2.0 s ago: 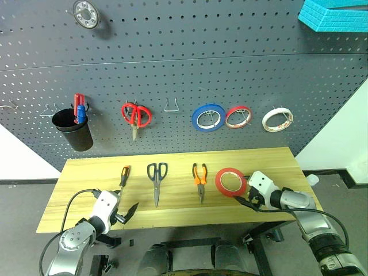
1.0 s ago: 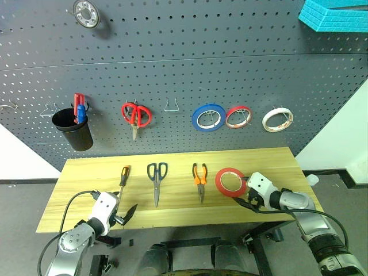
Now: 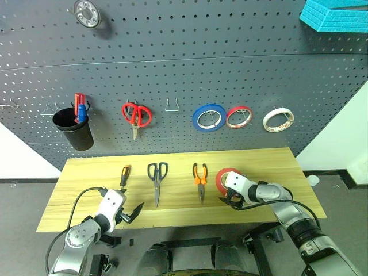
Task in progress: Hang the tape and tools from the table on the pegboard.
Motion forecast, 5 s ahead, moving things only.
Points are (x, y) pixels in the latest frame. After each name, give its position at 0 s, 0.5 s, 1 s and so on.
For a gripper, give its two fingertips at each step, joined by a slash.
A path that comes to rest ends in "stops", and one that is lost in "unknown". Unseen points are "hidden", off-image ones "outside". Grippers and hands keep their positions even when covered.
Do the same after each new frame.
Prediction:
large red tape roll: (231, 182) (230, 182) (229, 181) (239, 152) (243, 130) (243, 123) (238, 123) (237, 121) (238, 121) (230, 117) (228, 117)
orange-handled pliers: (200, 181) (200, 181) (200, 181) (201, 181) (200, 181) (199, 181) (199, 181) (198, 181) (199, 181) (193, 180) (191, 179)
blue-handled scissors: (157, 181) (156, 181) (156, 181) (158, 181) (156, 181) (156, 181) (156, 181) (155, 181) (155, 181) (150, 182) (148, 183)
orange and black screwdriver: (122, 186) (121, 186) (121, 186) (124, 186) (122, 187) (121, 187) (121, 187) (120, 187) (120, 186) (114, 189) (113, 190)
left gripper: (127, 189)/(144, 202) (143, 187)/(158, 204) (147, 192)/(161, 211) (145, 193)/(159, 211) (147, 185)/(161, 204) (149, 182)/(163, 202) (143, 183)/(157, 201) (127, 182)/(142, 197) (120, 184)/(135, 198) (131, 188)/(144, 205) (128, 187)/(141, 204)
right gripper: (219, 198)/(228, 181) (221, 201)/(228, 186) (225, 194)/(228, 190) (235, 167)/(236, 163) (236, 147)/(238, 141) (237, 144)/(240, 134) (226, 161)/(233, 144) (204, 187)/(212, 168) (185, 183)/(198, 171) (187, 185)/(201, 177) (185, 182)/(200, 175)

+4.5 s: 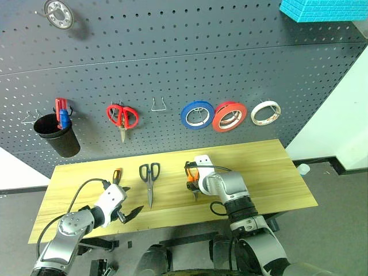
large red tape roll: (230, 117) (228, 117) (225, 117) (224, 117) (224, 117) (223, 116) (225, 116) (227, 117) (223, 116) stops
orange-handled pliers: (193, 180) (191, 179) (190, 178) (190, 178) (190, 175) (173, 167) (161, 132) (141, 88) (133, 64) (137, 62) (144, 79)
left gripper: (131, 188)/(144, 205) (128, 187)/(141, 204) (125, 186)/(139, 203) (124, 185)/(137, 202) (124, 185)/(138, 202) (121, 183)/(136, 200) (115, 176)/(132, 190) (114, 160)/(134, 172) (116, 145)/(137, 155) stops
right gripper: (187, 185)/(201, 177) (185, 182)/(200, 175) (184, 180)/(199, 174) (181, 181)/(197, 174) (187, 177)/(192, 175) (173, 172)/(177, 168) (160, 142)/(167, 132) (139, 103)/(152, 90) (128, 77)/(142, 70) (131, 75)/(145, 68) (140, 91)/(152, 85)

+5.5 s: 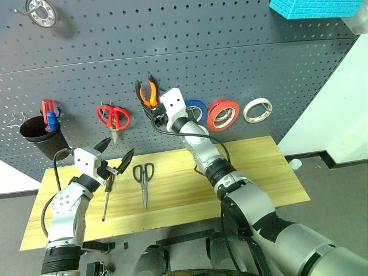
large red tape roll: (224, 116) (221, 116) (227, 117) (233, 118) (234, 118) (235, 117) stops
orange-handled pliers: (148, 97) (147, 97) (155, 97) (162, 97) (161, 95) stops
blue-handled scissors: (144, 183) (143, 183) (147, 182) (151, 180) (151, 180) (151, 180) (151, 179) (150, 178) (147, 174) (142, 168) (137, 160)
orange and black screwdriver: (108, 191) (107, 192) (111, 188) (116, 185) stops
left gripper: (112, 137)/(135, 148) (108, 140)/(131, 151) (103, 146)/(128, 155) (108, 160)/(131, 166) (137, 169)/(156, 170) (140, 175)/(161, 176) (144, 177)/(162, 178) (147, 178)/(157, 178) (145, 177)/(149, 178) (137, 173)/(142, 174) (133, 167)/(138, 169)
right gripper: (142, 104)/(154, 98) (132, 98)/(154, 75) (157, 137)/(170, 111) (174, 160)/(183, 133) (179, 155)/(189, 129) (187, 157)/(197, 132) (198, 177)/(203, 154) (204, 183)/(207, 160) (204, 179)/(209, 156) stops

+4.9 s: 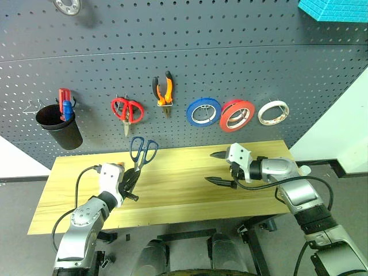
blue-handled scissors: (139, 162) (129, 153) (119, 152) (103, 138) (104, 134) (119, 124) (117, 122) (120, 121) (123, 119) (121, 116) (115, 115)
left gripper: (135, 168)/(140, 171) (126, 162)/(131, 164) (118, 161)/(124, 164) (102, 150)/(110, 151) (104, 145)/(111, 146) (103, 144)/(117, 145) (97, 159)/(116, 162) (87, 190)/(109, 186) (90, 179)/(111, 177) (102, 173)/(121, 173) (111, 175)/(119, 175)
right gripper: (205, 178)/(210, 155) (204, 178)/(208, 154) (203, 170)/(207, 148) (203, 168)/(207, 147) (203, 169)/(209, 148) (203, 168)/(209, 147) (203, 153)/(209, 130) (203, 159)/(209, 135) (203, 169)/(209, 144) (205, 173)/(211, 149) (205, 173)/(212, 149)

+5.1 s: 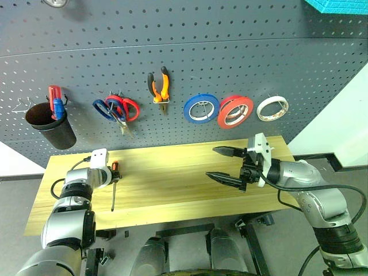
large red tape roll: (236, 113) (235, 112) (243, 114) (240, 114) (235, 113) (231, 114) (231, 115) (230, 117) (228, 118) stops
orange-handled pliers: (160, 90) (158, 89) (168, 89) (167, 90) (160, 91) (157, 92) (157, 93) (159, 95) stops
blue-handled scissors: (113, 115) (108, 115) (124, 114) (127, 114) (115, 116) (108, 117) (110, 118) (120, 118) (117, 120) (113, 120) (119, 121)
orange and black screwdriver: (114, 182) (106, 190) (75, 162) (1, 81) (10, 74) (14, 91) (24, 98) (39, 103) (47, 105) (48, 103) (63, 119)
left gripper: (113, 175)/(118, 175) (107, 181)/(113, 182) (72, 156)/(80, 161) (0, 63)/(0, 67) (2, 51)/(10, 66) (9, 72)/(17, 87) (20, 89)/(28, 91) (35, 98)/(44, 97) (44, 101)/(53, 98) (45, 99)/(54, 98) (41, 101)/(65, 104)
right gripper: (205, 173)/(212, 149) (207, 169)/(214, 145) (204, 168)/(210, 145) (201, 168)/(207, 144) (209, 130)/(212, 103) (210, 130)/(213, 103) (210, 132)/(212, 106) (209, 130)/(212, 101) (197, 137)/(205, 110) (195, 139)/(204, 113) (195, 142)/(204, 115)

